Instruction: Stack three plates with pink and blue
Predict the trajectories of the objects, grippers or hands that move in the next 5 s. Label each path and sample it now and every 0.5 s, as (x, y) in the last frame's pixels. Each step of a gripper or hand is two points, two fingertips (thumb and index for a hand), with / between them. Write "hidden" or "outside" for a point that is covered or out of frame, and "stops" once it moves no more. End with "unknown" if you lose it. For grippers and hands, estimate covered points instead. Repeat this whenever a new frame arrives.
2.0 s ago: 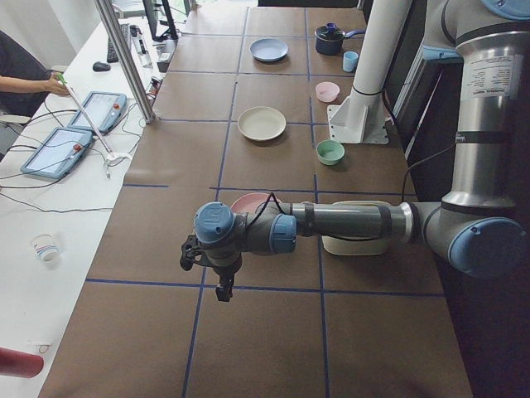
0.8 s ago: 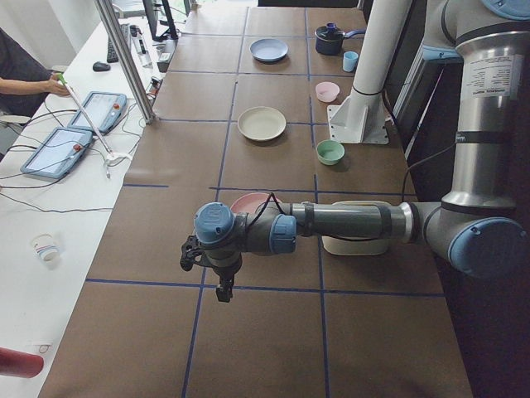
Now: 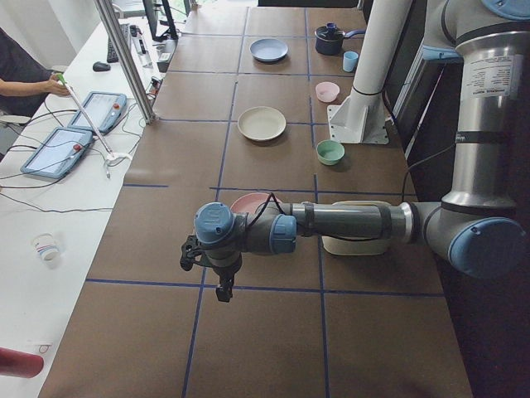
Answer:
pink plate: (257, 219) (257, 219) (257, 219) (257, 219) (257, 219) (257, 219) (257, 219) (257, 219) (255, 217) (253, 216) (245, 198)
robot's left gripper: (230, 296)/(237, 266) (230, 295)/(237, 265) (229, 294)/(236, 264) (227, 284)/(231, 254) (234, 262)/(235, 235) (244, 250)/(243, 225) (249, 254)/(247, 231) (254, 255)/(252, 233) (254, 253)/(252, 236) (256, 244)/(255, 241) (253, 234)/(253, 233)

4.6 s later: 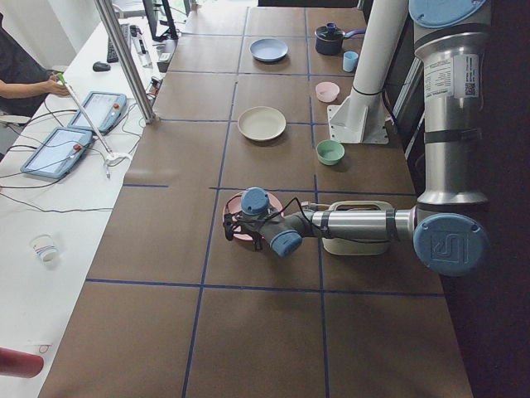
pink plate: (253, 216) (242, 192) (233, 169) (243, 148) (253, 126) (259, 118) (261, 121) stops
hand on the left: (60, 75)/(64, 79) (60, 75)/(64, 79) (60, 75)/(64, 79) (60, 75)/(64, 79) (60, 75)/(64, 79) (41, 56)/(44, 56) (6, 20)/(6, 13) (23, 37)/(24, 33) (49, 63)/(53, 65) (60, 75)/(64, 78) (60, 77)/(66, 80)
robot's left gripper: (257, 242)/(257, 240) (250, 228)/(250, 227) (238, 191)/(237, 190) (244, 152)/(244, 150) (261, 134)/(261, 133) (272, 130)/(271, 130) (271, 130)/(271, 129) (270, 135)/(264, 121) (264, 137)/(256, 119) (258, 138)/(250, 119) (251, 148)/(245, 129)
robot's right gripper: (258, 1)/outside (257, 2)/outside (253, 11)/(253, 6) (251, 23)/(253, 19) (256, 31)/(257, 25) (257, 32)/(259, 27) (259, 33)/(261, 27) (263, 38)/(264, 32) (266, 43)/(267, 37) (267, 44)/(267, 40) (267, 43)/(267, 42)

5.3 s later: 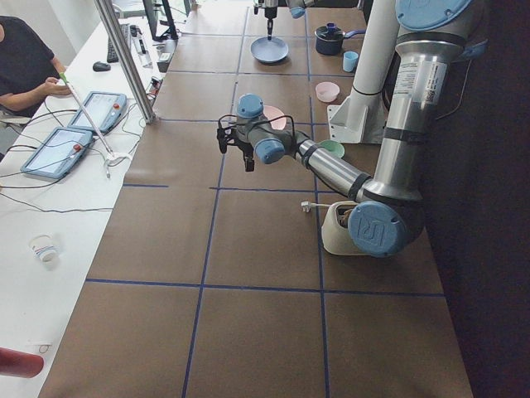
blue plate: (269, 50) (261, 41) (258, 54) (256, 70) (254, 86) (257, 100) (260, 115) (262, 121) stops
hand on the left: (60, 79)/(66, 81) (60, 78)/(66, 81) (60, 75)/(66, 78) (60, 71)/(65, 74) stops
robot's left gripper: (247, 170)/(244, 150) (239, 206)/(242, 185) (229, 234)/(238, 212) (229, 253)/(238, 228) (226, 272)/(235, 246) (226, 277)/(235, 250) (227, 278)/(236, 251) (227, 279)/(236, 252) (226, 281)/(234, 253) (227, 293)/(234, 264) (227, 295)/(235, 266)
robot's right gripper: (267, 41)/(267, 40) (260, 34)/(260, 33) (250, 34)/(250, 34) (251, 55)/(251, 55) (256, 76)/(256, 76) (263, 93)/(263, 93) (261, 97)/(262, 97) (260, 96)/(261, 91) (250, 71)/(252, 64) (247, 39)/(246, 33) (252, 17)/(250, 11)

